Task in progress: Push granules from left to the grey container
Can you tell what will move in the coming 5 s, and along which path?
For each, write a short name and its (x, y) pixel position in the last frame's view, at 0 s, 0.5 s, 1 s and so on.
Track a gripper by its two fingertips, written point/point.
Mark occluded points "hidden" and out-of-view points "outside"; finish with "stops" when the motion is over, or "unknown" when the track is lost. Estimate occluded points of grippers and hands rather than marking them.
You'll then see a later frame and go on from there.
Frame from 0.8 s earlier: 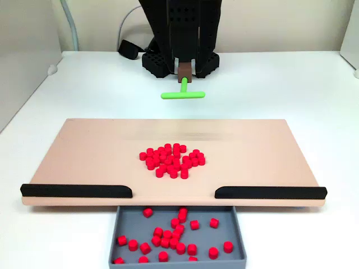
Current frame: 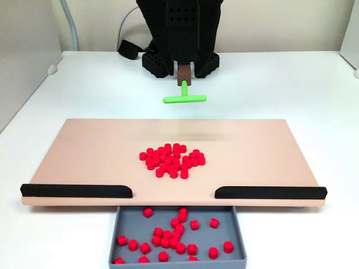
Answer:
green T-shaped pusher with brown handle: (185, 87) (186, 88) (188, 89) (190, 91) (198, 91) (206, 91) (219, 100) (243, 116) (257, 126) (248, 137) (239, 148)
gripper: (177, 74)/(184, 74) (177, 75)/(184, 75) (181, 77)/(188, 77) (181, 77)/(188, 77) (182, 77)/(189, 76) (205, 73)/(212, 73) (236, 82)/(241, 85) (268, 107)/(272, 110) (285, 120)/(288, 124) (275, 140)/(278, 144) (260, 147)/(263, 151)

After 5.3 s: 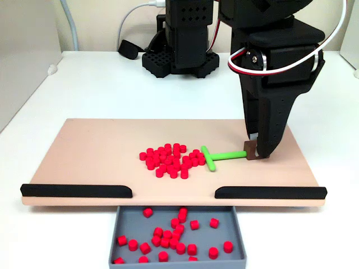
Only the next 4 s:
green T-shaped pusher with brown handle: (233, 155) (225, 157) (217, 161) (210, 165) (203, 169) (198, 153) (191, 124) (188, 99) (191, 91)
pile of red granules: (172, 160) (170, 160) (167, 161) (166, 163) (164, 164) (163, 165) stops
gripper: (255, 148)/(258, 152) (245, 150)/(248, 155) (231, 153)/(235, 158) (224, 156)/(229, 159) (209, 158)/(214, 161) (205, 159)/(211, 162) (200, 112)/(208, 113) (186, 82)/(193, 83) (183, 78)/(190, 78)

